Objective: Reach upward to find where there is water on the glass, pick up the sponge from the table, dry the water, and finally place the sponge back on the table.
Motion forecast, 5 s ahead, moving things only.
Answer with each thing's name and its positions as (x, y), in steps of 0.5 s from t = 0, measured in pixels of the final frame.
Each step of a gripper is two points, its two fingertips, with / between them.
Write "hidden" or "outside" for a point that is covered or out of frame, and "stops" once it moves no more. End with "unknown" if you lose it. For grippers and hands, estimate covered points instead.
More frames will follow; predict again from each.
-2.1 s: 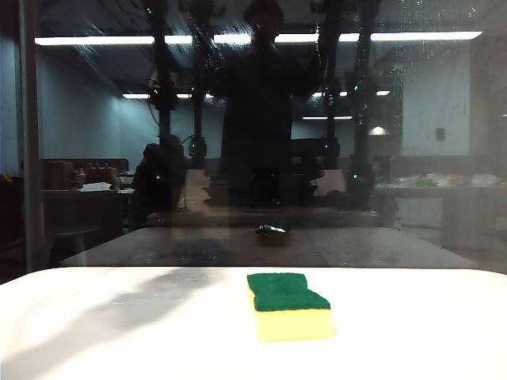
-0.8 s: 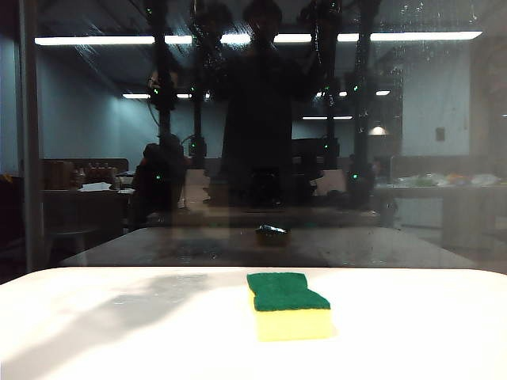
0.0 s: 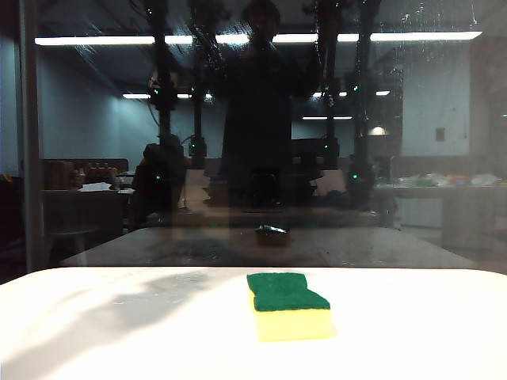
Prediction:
robot's right gripper: outside outside outside outside outside outside outside outside (411, 71)/(454, 98) (357, 165)/(417, 198) (308, 234)/(372, 267)

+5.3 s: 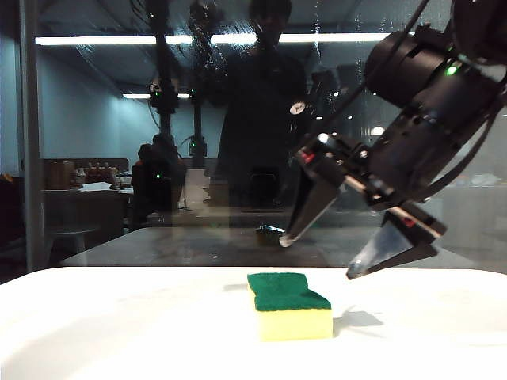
green and yellow sponge: (288, 307) (288, 307) (288, 307) (288, 298) (291, 224) (317, 44) hidden hidden hidden hidden hidden
robot's right gripper: (285, 243)/(348, 277) (263, 255)/(324, 287) (265, 293)/(314, 316) (289, 305)/(292, 306) (289, 224)/(291, 225) (319, 25)/(321, 26) outside outside outside outside outside

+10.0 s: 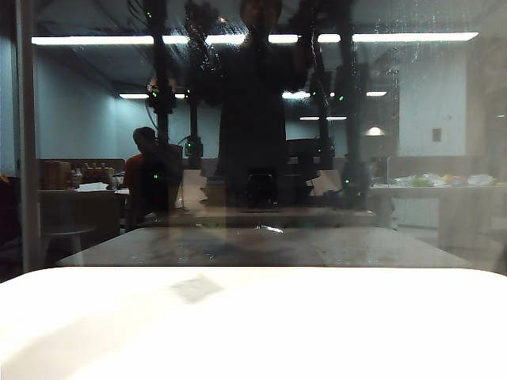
green and yellow sponge: hidden hidden hidden hidden hidden hidden hidden (494, 74) (462, 177) (407, 284) (391, 294)
robot's right gripper: outside outside outside outside outside outside outside outside outside (413, 267)/(416, 268) (385, 274)/(388, 275)

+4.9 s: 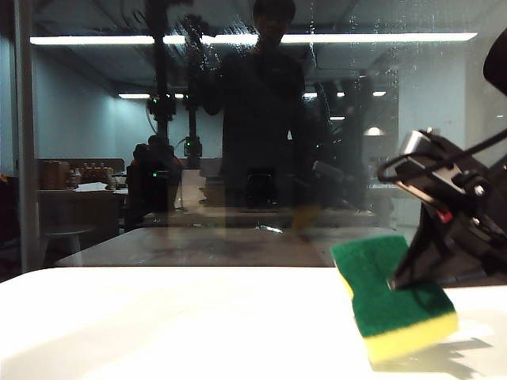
green and yellow sponge: (393, 298) (387, 291) (390, 316) (395, 329) (400, 339) stops
robot's right gripper: (392, 286)/(395, 287) (385, 274)/(387, 275) (384, 291)/(401, 300) (378, 289)/(423, 311) (396, 287)/(443, 304) (403, 193)/(412, 196) (490, 102)/(491, 102) outside outside outside outside

